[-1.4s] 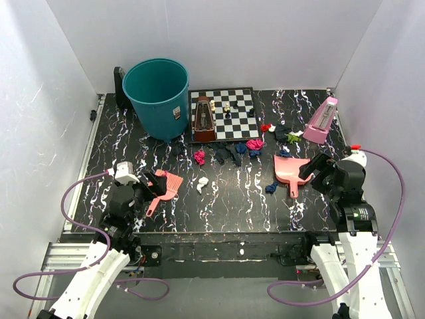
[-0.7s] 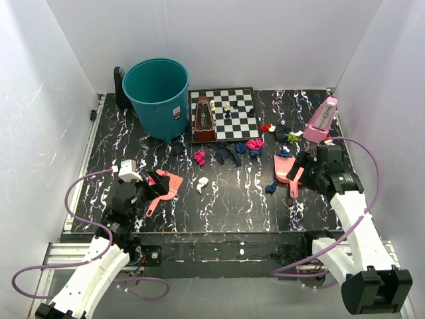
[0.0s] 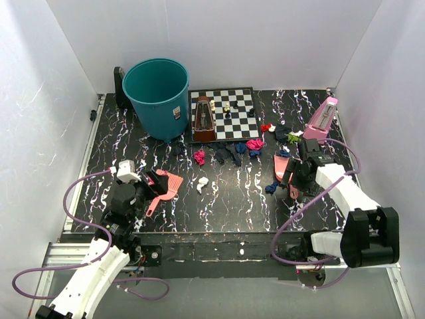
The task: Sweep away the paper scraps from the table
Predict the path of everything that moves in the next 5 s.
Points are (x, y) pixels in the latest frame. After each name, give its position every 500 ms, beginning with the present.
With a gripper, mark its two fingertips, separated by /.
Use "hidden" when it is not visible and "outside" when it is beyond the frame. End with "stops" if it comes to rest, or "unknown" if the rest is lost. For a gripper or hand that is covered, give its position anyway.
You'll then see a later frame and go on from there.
pink hand brush: (164, 191) (164, 191) (164, 191) (164, 191) (164, 191) (164, 191) (169, 178) (169, 172) (169, 171) (169, 171) (174, 168)
pink dustpan: (292, 173) (286, 167) (279, 160) (272, 154) (270, 163) (272, 168) stops
blue paper scrap: (285, 154) hidden hidden hidden hidden hidden (288, 142) stops
robot's left gripper: (147, 180)/(167, 175) (146, 181)/(167, 175) (149, 184)/(169, 178) (151, 178)/(172, 171) (144, 185)/(167, 176) (141, 205)/(161, 191) (164, 199)/(180, 186) (159, 190)/(178, 178) (153, 194)/(166, 186) (162, 187)/(172, 182) (166, 183)/(170, 182)
robot's right gripper: (284, 187)/(302, 194) (291, 187)/(294, 189) (288, 180)/(292, 181) (272, 173)/(276, 174) (271, 176)/(279, 177) (265, 176)/(283, 179) (263, 168)/(280, 172) (261, 169)/(278, 172) (259, 170)/(275, 173) stops

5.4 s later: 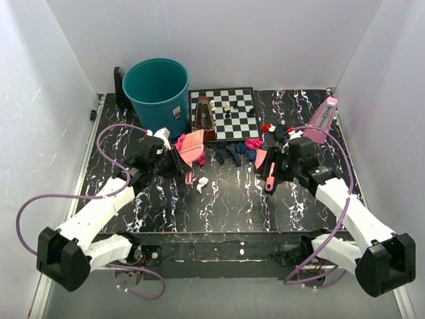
pink hand brush: (191, 153) (212, 160) (223, 163) (226, 163) (226, 162) (230, 158) (237, 145) (241, 138) (245, 139) (242, 141) (232, 137)
magenta paper scrap: (181, 141) hidden hidden hidden hidden (214, 158) stops
robot's left gripper: (187, 170)/(190, 169) (205, 176)/(208, 176) (214, 180)/(217, 182) (214, 178)/(217, 180) (214, 178)/(216, 181) (199, 162)/(214, 168) (212, 155)/(216, 151) (226, 153)/(225, 150) (225, 151)/(225, 149) (225, 150)/(225, 149) (211, 143)/(211, 143)
robot's right gripper: (257, 170)/(272, 173) (247, 149)/(260, 149) (238, 155)/(251, 156) (228, 164)/(240, 166) (229, 167)/(229, 167) (239, 162)/(239, 162) (242, 152)/(242, 152) (242, 145)/(242, 145) (246, 149)/(246, 149) (247, 148)/(247, 148) (256, 151)/(268, 151)

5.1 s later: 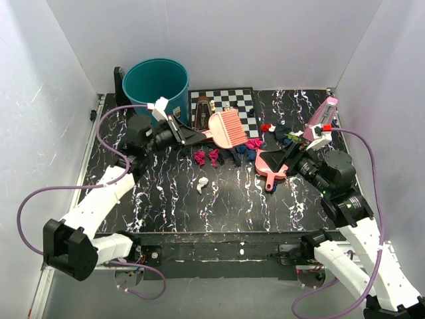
pink hand brush: (224, 130) (221, 130) (219, 130) (229, 132) (240, 130) (253, 123) (258, 122) (256, 119) (263, 116) (273, 110) (271, 116)
robot's left gripper: (205, 137)/(206, 136) (205, 142)/(206, 141) (201, 137)/(202, 137) (209, 136)/(210, 135) (218, 133)/(218, 132) (238, 123)/(239, 123) (241, 125)/(242, 125) (237, 124)/(238, 123) (248, 121)/(249, 120) (263, 115)/(263, 114) (265, 119)/(266, 118)
robot's right gripper: (261, 152)/(275, 153) (265, 167)/(284, 172) (262, 178)/(278, 182) (263, 176)/(275, 179) (266, 176)/(271, 177) (266, 179)/(273, 180) (263, 181)/(276, 185) (268, 184)/(273, 185) (275, 181)/(281, 183) (270, 185)/(276, 187) (267, 184)/(279, 188)

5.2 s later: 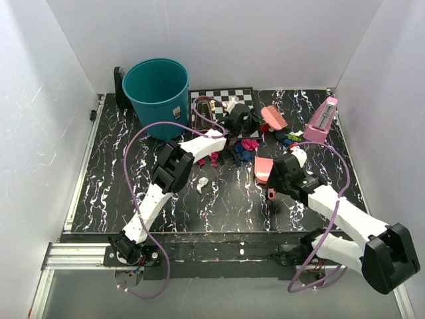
pink hand brush: (271, 118) (264, 130) (265, 140) (284, 119) (276, 133) (270, 133) (265, 130) (260, 132) (259, 138) (263, 123) (266, 111)
green paper scrap: (293, 138) (289, 139) (280, 146) (280, 146) (278, 151) (274, 155) (270, 160) (267, 163) stops
black paper scrap: (282, 134) (277, 145) (276, 162) (276, 165) (276, 165) (275, 168) (274, 172) stops
small white paper scrap: (272, 128) hidden hidden (257, 151) stops
long white paper scrap: (296, 134) (294, 132) (294, 132) (293, 133) (290, 135) (285, 130) (281, 125) (278, 121) stops
blue paper scrap: (288, 142) (288, 146) (290, 152) stops
robot's left gripper: (262, 123)/(263, 122) (253, 136)/(254, 135) (257, 142)/(258, 141) (282, 118)/(283, 117) (271, 137)/(272, 136) (253, 140)/(255, 140) (265, 120)/(267, 119) (254, 128)/(255, 128) (253, 140)/(254, 139) (265, 112)/(267, 111) (262, 118)/(263, 118)
robot's right gripper: (269, 182)/(282, 186) (280, 173)/(293, 178) (285, 170)/(298, 174) (293, 168)/(305, 173) (296, 168)/(309, 172) (294, 169)/(307, 174) (295, 170)/(308, 175) (293, 171)/(306, 175) (292, 171)/(304, 175) (293, 170)/(305, 175) (296, 170)/(308, 174)

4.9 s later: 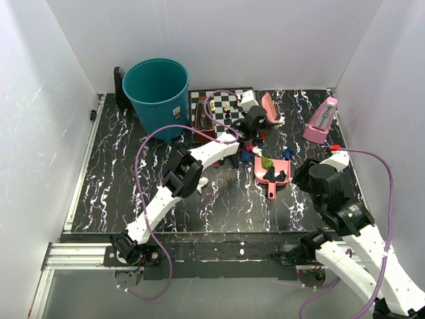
pink hand brush: (268, 110) (263, 122) (259, 135) (261, 136) (266, 130) hidden hidden (213, 137) (208, 138) (197, 138) (184, 136)
pink dustpan: (272, 175) (272, 175) (272, 175) (272, 175) (272, 175) (270, 176) (268, 177) (269, 177) (266, 174) (241, 166) (218, 174)
green paper scrap: (267, 163) (266, 164) (265, 165) (264, 165) (264, 165) (262, 168) (260, 171) (261, 170) (262, 164) (238, 155) (213, 161)
black paper scrap: (274, 175) (274, 175) (274, 175) (274, 175) (274, 175) (273, 176) (271, 177) (271, 177) hidden (246, 163) (223, 163)
red paper scrap: (262, 135) (263, 136) (264, 138) (264, 139) (264, 140) (263, 147) (262, 154) (262, 154) (262, 154) (262, 154) hidden
small white paper scrap: (257, 151) (257, 152) (257, 153) (257, 154) (257, 154) (250, 157) (243, 162) (243, 163) (244, 164) hidden (244, 164)
long white paper scrap: (278, 121) (273, 134) (267, 148) (264, 154) (264, 154) (264, 157) (263, 159) (264, 159) (269, 156) hidden hidden
blue paper scrap: (246, 157) (246, 157) (246, 157) (246, 157) (246, 157) (241, 158) (236, 160) (236, 160) (236, 160) hidden (236, 160)
robot's left gripper: (264, 116)/(266, 115) (255, 133)/(256, 133) (250, 149)/(252, 148) (260, 124)/(262, 124) (259, 128)/(260, 128) (247, 145)/(249, 146) (226, 140)/(228, 140) (205, 147)/(207, 147) (200, 150)/(202, 150) (189, 145)/(191, 145) (177, 145)/(179, 145)
robot's right gripper: (296, 170)/(308, 174) (295, 170)/(307, 175) (294, 170)/(306, 175) (294, 170)/(306, 175) (294, 171)/(305, 175) (285, 175)/(297, 179) (268, 186)/(280, 188) (269, 194)/(282, 197) (271, 194)/(277, 195) (246, 186)/(251, 187) (228, 189)/(231, 192)

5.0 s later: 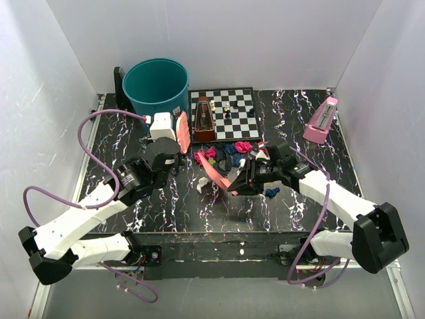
pink hand brush: (183, 136) (183, 137) (183, 138) (184, 138) (186, 139) (189, 141) (191, 142) (193, 142) (194, 142) (200, 141) (207, 141)
pink dustpan: (216, 175) (220, 175) (224, 175) (228, 175) (228, 186) (230, 193) (231, 196) (231, 196) (233, 194) (251, 172) (269, 150)
black paper scrap: (221, 163) (220, 161) (219, 157) (218, 154) stops
robot's left gripper: (176, 146)/(178, 146) (176, 147)/(178, 147) (177, 148)/(179, 148) (177, 148)/(179, 148) (179, 148)/(181, 148) (183, 150)/(185, 150) (184, 151)/(186, 151) (186, 151)/(188, 151) (186, 151)/(188, 151) (186, 150)/(188, 150) (193, 151)/(195, 151)
robot's right gripper: (228, 189)/(231, 193) (229, 185)/(232, 188) (235, 196)/(239, 199) (240, 195)/(245, 195) (244, 219)/(251, 216) (242, 220)/(259, 212) (238, 212)/(254, 205) (237, 212)/(247, 208) (239, 212)/(244, 209) (243, 210)/(249, 207) (264, 170)/(270, 170)

